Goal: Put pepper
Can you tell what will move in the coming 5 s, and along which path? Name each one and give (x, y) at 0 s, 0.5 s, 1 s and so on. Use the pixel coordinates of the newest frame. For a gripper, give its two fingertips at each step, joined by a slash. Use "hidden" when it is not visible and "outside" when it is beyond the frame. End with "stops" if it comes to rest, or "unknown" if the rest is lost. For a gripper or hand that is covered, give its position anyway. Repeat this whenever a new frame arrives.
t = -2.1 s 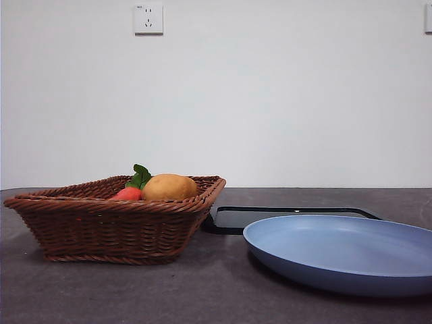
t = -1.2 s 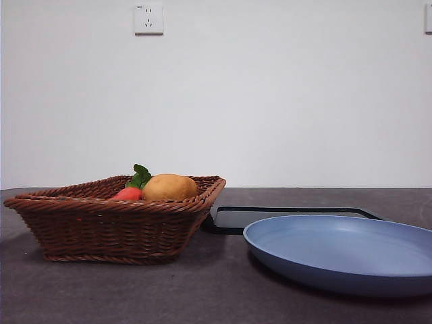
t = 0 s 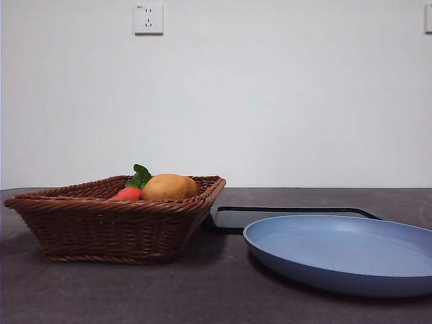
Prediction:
blue plate: (352, 254) (352, 254) (352, 254) (352, 254) (348, 198) (346, 99) (346, 59) (346, 59) (346, 59) (341, 85) (297, 159)
green pepper: hidden hidden hidden hidden hidden hidden hidden hidden hidden (148, 162) (172, 92)
left gripper: outside outside outside outside outside (58, 108)/(86, 88) (116, 188)/(145, 190) (116, 219)/(141, 221) (118, 216)/(138, 220) (124, 169)/(143, 175) (150, 102)/(172, 107)
right gripper: outside (408, 119)/(429, 110) (400, 209)/(412, 208) (409, 245)/(417, 247) (411, 188)/(419, 193) (414, 88)/(421, 95) (416, 49)/(423, 56) (416, 49)/(423, 56) (416, 49)/(423, 56) (409, 74)/(416, 80) (364, 147)/(372, 150)

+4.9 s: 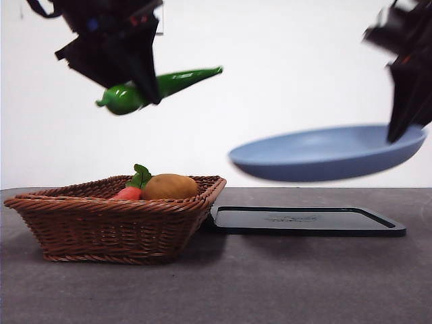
blue plate: (328, 153) (221, 172) (225, 176) (234, 174) (263, 174) (293, 195) (310, 207) stops
green pepper: (157, 89) (209, 100) (208, 165) (215, 166) (242, 166) (280, 188) (303, 201) stops
left gripper: (135, 99)/(157, 103) (187, 112)/(208, 117) (174, 173)/(196, 180) (175, 139)/(202, 141) (181, 25)/(207, 10) outside outside outside outside outside outside
right gripper: (391, 142)/(398, 144) (298, 161)/(307, 163) (300, 162)/(310, 164) (309, 161)/(319, 164) (331, 164)/(340, 167) (353, 192)/(361, 193) (363, 207)/(374, 209) (364, 172)/(381, 179) (378, 46)/(396, 55) outside outside

